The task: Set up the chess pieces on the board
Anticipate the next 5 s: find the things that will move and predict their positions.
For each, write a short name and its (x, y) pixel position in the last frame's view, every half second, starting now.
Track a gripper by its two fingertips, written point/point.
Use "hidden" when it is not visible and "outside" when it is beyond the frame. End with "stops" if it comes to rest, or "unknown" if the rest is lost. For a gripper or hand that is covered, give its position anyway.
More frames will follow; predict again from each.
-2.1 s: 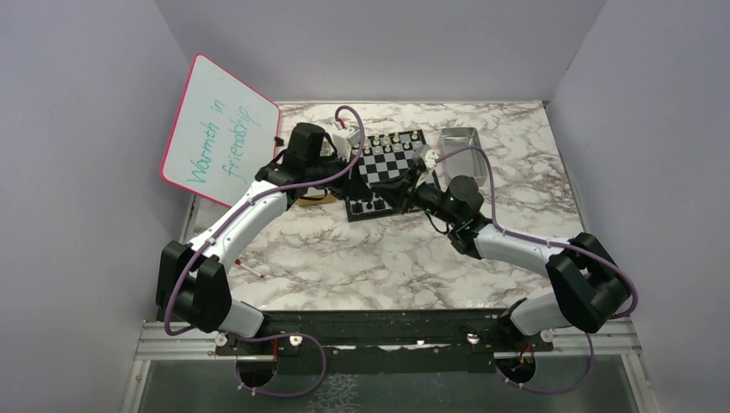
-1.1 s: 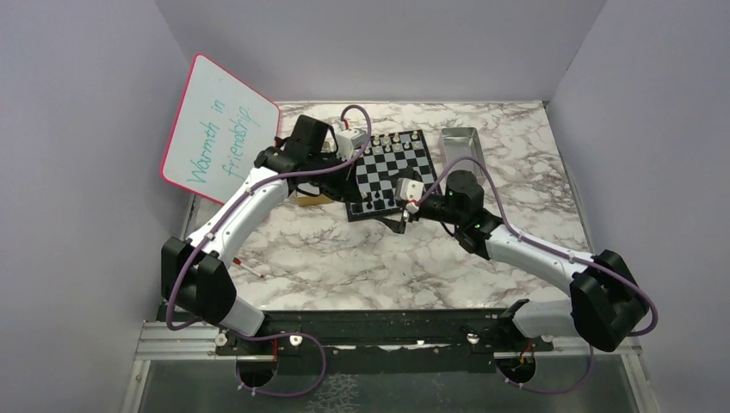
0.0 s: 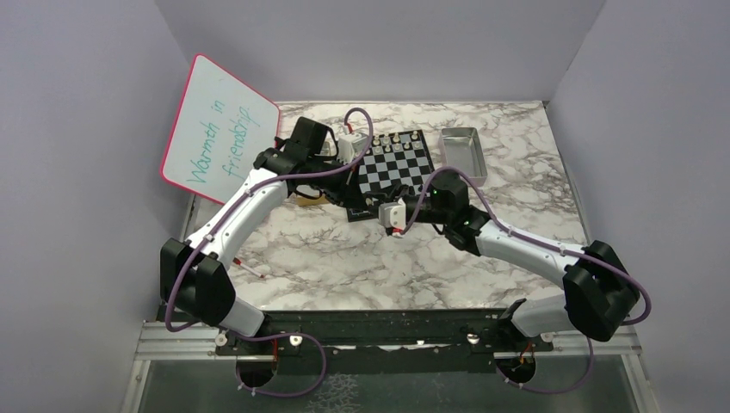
robot's left gripper: (368, 207)/(368, 207) (366, 207)/(369, 209) (365, 187)/(370, 189) (367, 184)/(367, 185) (364, 177)/(364, 177) (361, 164)/(361, 164) (367, 173)/(367, 173) (368, 170)/(374, 172) (340, 146)/(357, 148) (305, 162)/(334, 167) (297, 191)/(327, 200)
robot's right gripper: (364, 207)/(364, 194) (365, 209)/(365, 202) (362, 195)/(365, 189) (364, 189)/(368, 183) (363, 201)/(383, 172) (388, 205)/(413, 183) (397, 204)/(424, 185) (398, 204)/(427, 190) (390, 200)/(419, 190) (377, 188)/(396, 184) (367, 182)/(375, 180)

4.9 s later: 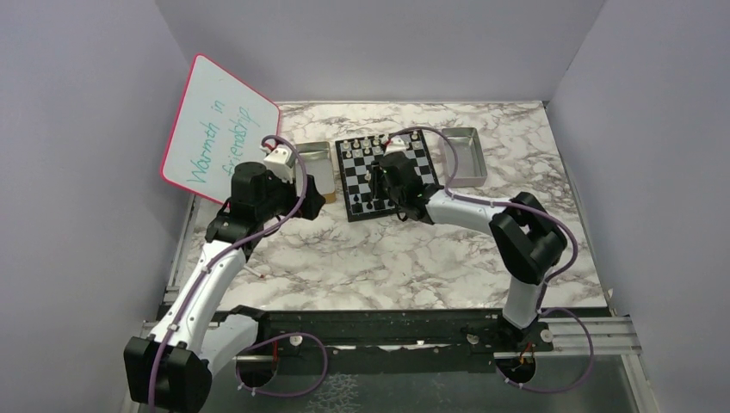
robot's right gripper: (370, 183)/(378, 182) (362, 174)/(371, 172) (365, 174)/(371, 172) (367, 169)/(368, 169) (395, 130)/(396, 130) (401, 119)/(402, 118) (403, 125)/(404, 125) (405, 129)/(405, 129) (405, 132)/(405, 132) (404, 132)/(407, 131) (401, 130)/(413, 128)

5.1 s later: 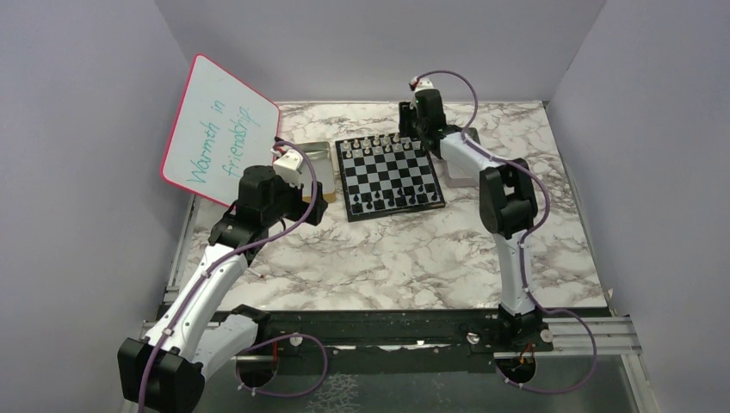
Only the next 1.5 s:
robot's left gripper: (297, 192)/(327, 203) (305, 189)/(335, 195) (310, 175)/(339, 177) (310, 185)/(339, 186)
robot's right gripper: (401, 126)/(415, 124) (410, 134)/(441, 132) (431, 176)/(462, 176) (433, 188)/(463, 188)

